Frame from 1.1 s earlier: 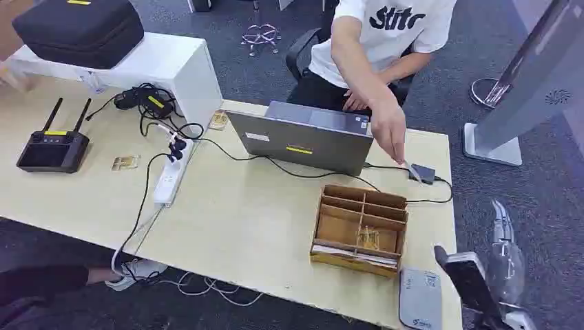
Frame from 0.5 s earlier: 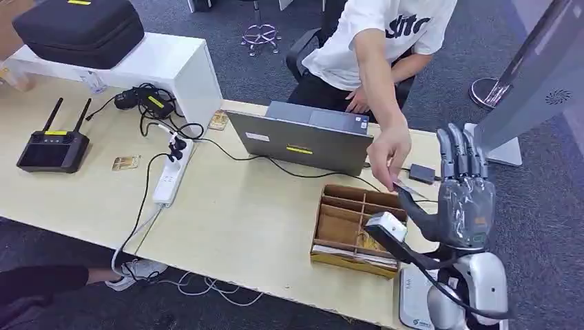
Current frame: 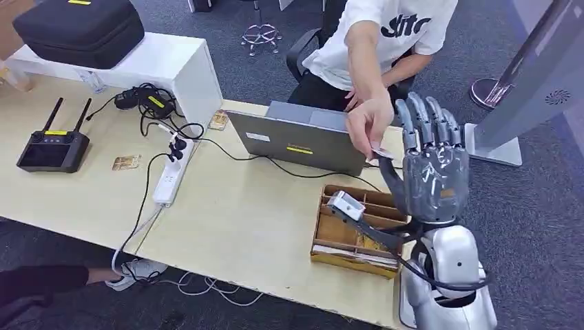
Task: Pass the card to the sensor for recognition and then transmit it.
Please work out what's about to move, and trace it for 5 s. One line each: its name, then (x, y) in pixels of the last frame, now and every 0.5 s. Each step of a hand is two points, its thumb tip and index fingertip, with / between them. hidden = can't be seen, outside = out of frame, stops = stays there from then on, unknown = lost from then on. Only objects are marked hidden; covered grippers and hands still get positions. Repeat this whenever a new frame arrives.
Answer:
white ID card: (383, 154) (381, 150) (414, 191) (460, 246) (460, 287) (458, 288) (450, 260) (415, 201) (380, 142) hidden hidden
robot hand: (382, 159)/(400, 101) (382, 157)/(388, 137) (411, 191)/(415, 181) (453, 249)/(463, 239) (455, 290)/(466, 280) (452, 290)/(463, 281) (445, 264)/(455, 255) (415, 207)/(422, 196) (384, 150)/(388, 136) (362, 158)/(378, 121) (346, 210)/(382, 137)
human hand on the left: (376, 149)/(370, 159) (378, 144)/(372, 158) (341, 96)/(342, 104) (323, 86)/(322, 95) (322, 86)/(320, 96) (321, 87)/(318, 96) (326, 91)/(324, 100) (339, 99)/(337, 110) (352, 107)/(350, 119) (329, 101)/(324, 111) (282, 86)/(272, 92)
human hand on the right: (348, 95)/(347, 108) (348, 96)/(349, 109) (355, 89)/(354, 104) (359, 80)/(353, 90) (362, 83)/(354, 90) (360, 85)/(353, 91) (363, 86)/(356, 93) (365, 91)/(360, 97) (368, 95)/(363, 101) (365, 95)/(360, 98) (358, 91)/(350, 92)

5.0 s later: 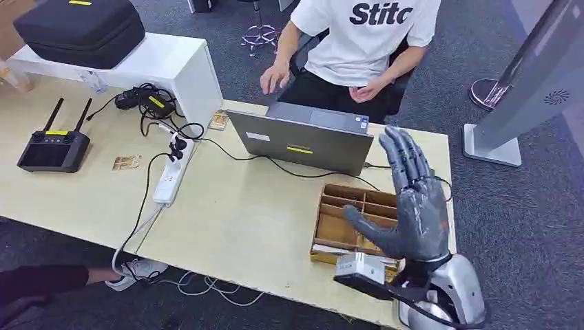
gold translucent card: (369, 238) (369, 238) (369, 238) (369, 238) (369, 238) (369, 238) (369, 238) (369, 243) (371, 221) (375, 192) (367, 137)
robot hand: (346, 210)/(382, 137) (359, 263)/(370, 198) (370, 304)/(361, 246) (375, 298)/(364, 242) (380, 293)/(366, 237) (383, 286)/(370, 234) (383, 274)/(376, 239) (374, 261)/(382, 249) (378, 232)/(386, 221) (385, 198)/(389, 184) (368, 146)/(373, 127)
human hand on the left: (282, 86)/(272, 92) (300, 88)/(294, 96) (315, 89)/(311, 99) (315, 90)/(311, 99) (315, 90)/(311, 99) (315, 90)/(311, 99) (315, 90)/(311, 99) (315, 90)/(311, 99) (331, 89)/(328, 96) (352, 87)/(349, 92) (366, 129)/(357, 149)
human hand on the right: (358, 91)/(350, 92) (359, 90)/(352, 90) (360, 88)/(353, 89) (360, 89)/(353, 89) (360, 89)/(353, 90) (360, 89)/(353, 90) (360, 89)/(353, 90) (360, 89)/(353, 90) (361, 93)/(354, 92) (362, 97)/(355, 95) (368, 100)/(362, 107)

